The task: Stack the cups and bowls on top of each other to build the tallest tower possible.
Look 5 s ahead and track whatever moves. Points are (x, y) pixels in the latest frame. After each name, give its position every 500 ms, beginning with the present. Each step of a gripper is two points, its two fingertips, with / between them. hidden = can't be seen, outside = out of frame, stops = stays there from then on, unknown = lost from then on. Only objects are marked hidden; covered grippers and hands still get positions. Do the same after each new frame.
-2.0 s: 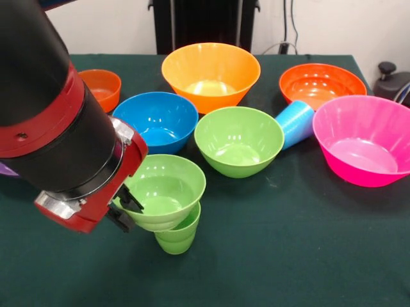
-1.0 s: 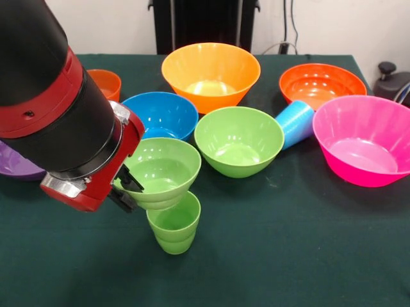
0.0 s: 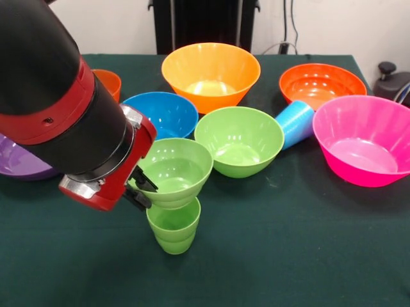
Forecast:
ribbed green bowl: (169, 173) (192, 180) (219, 184) (218, 186) (206, 190) (191, 197) (184, 200) (179, 199) (168, 196) (158, 191) (159, 187)
gripper: (153, 195)/(153, 195) (171, 203)/(171, 203) (202, 208)/(202, 208) (201, 209)/(201, 209) (190, 213)/(190, 213) (166, 222)/(166, 222) (164, 224)/(164, 224) (159, 223)/(159, 223) (146, 219)/(146, 219) (134, 214)/(134, 214) (136, 210)/(136, 210)

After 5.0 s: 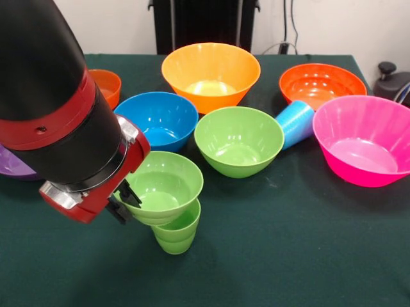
ribbed green bowl: (158, 187) (168, 179) (169, 180) (164, 185) (166, 182) (176, 189) (211, 195) (226, 201) (214, 215) (210, 221) (209, 221)
gripper: (135, 210)/(135, 210) (147, 202)/(147, 202) (149, 203)/(149, 203) (145, 206)/(145, 206) (147, 203)/(147, 203) (155, 209)/(155, 209) (196, 215)/(196, 215) (209, 222)/(209, 222) (190, 238)/(190, 238) (187, 244)/(187, 244) (186, 242)/(186, 242)

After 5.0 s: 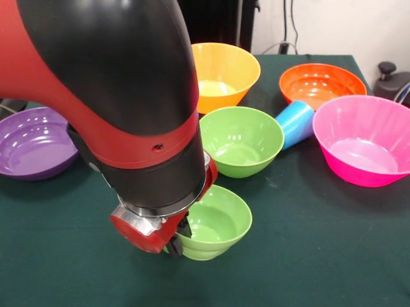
ribbed green bowl: (209, 221) (197, 219) (165, 216) (156, 207) (168, 188) (176, 168) (178, 166) (171, 174) (168, 174) (177, 174) (202, 180)
gripper: (186, 242)/(186, 242) (174, 241)/(174, 241) (143, 237)/(143, 237) (130, 230)/(130, 230) (146, 212)/(146, 212) (156, 190)/(156, 190) (157, 183)/(157, 183) (151, 195)/(151, 195) (147, 192)/(147, 192) (154, 192)/(154, 192) (180, 200)/(180, 200)

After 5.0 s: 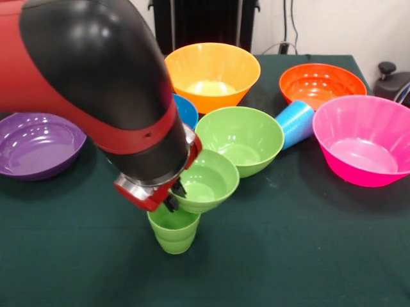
ribbed green bowl: (202, 180) (207, 185) (197, 196) (183, 206) (165, 201) (157, 194) (173, 190) (193, 187) (207, 192) (203, 199) (190, 208)
ribbed green cup: (174, 221) (174, 220) (173, 220) (173, 221) (171, 221) (172, 221) (177, 220) (181, 219) (189, 219) (188, 220) (179, 224)
gripper: (181, 200)/(181, 200) (188, 205)/(188, 205) (171, 217)/(171, 217) (157, 230)/(157, 230) (141, 223)/(141, 223) (128, 212)/(128, 212) (148, 209)/(148, 209) (175, 207)/(175, 207) (187, 213)/(187, 213) (182, 220)/(182, 220) (167, 230)/(167, 230)

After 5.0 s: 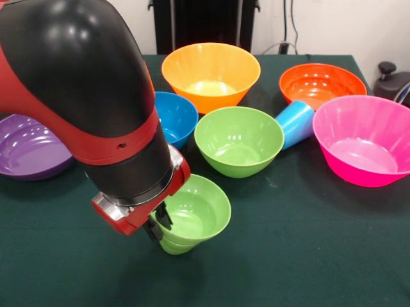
ribbed green bowl: (190, 208) (183, 206) (180, 205) (180, 204) (178, 203) (173, 202) (169, 200) stops
ribbed green cup: (179, 224) (176, 224) (175, 224) (175, 224) (174, 224) (171, 224) stops
gripper: (167, 230)/(167, 230) (157, 229)/(157, 229) (157, 227)/(157, 227) (158, 226)/(158, 226) (155, 225)/(155, 225) (151, 224)/(151, 224) (147, 222)/(147, 222) (161, 209)/(138, 230) (166, 205)/(144, 226) (176, 205)/(154, 226) (191, 201)/(169, 224)

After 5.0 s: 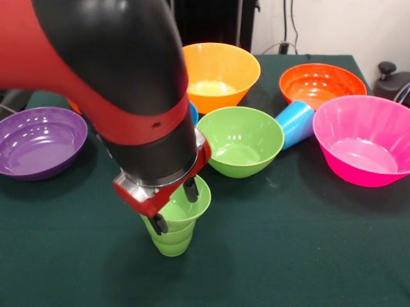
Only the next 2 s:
gripper: (192, 200)/(170, 224) (198, 192)/(174, 216) (187, 174)/(158, 199) (166, 109)/(136, 135) (17, 37)/outside

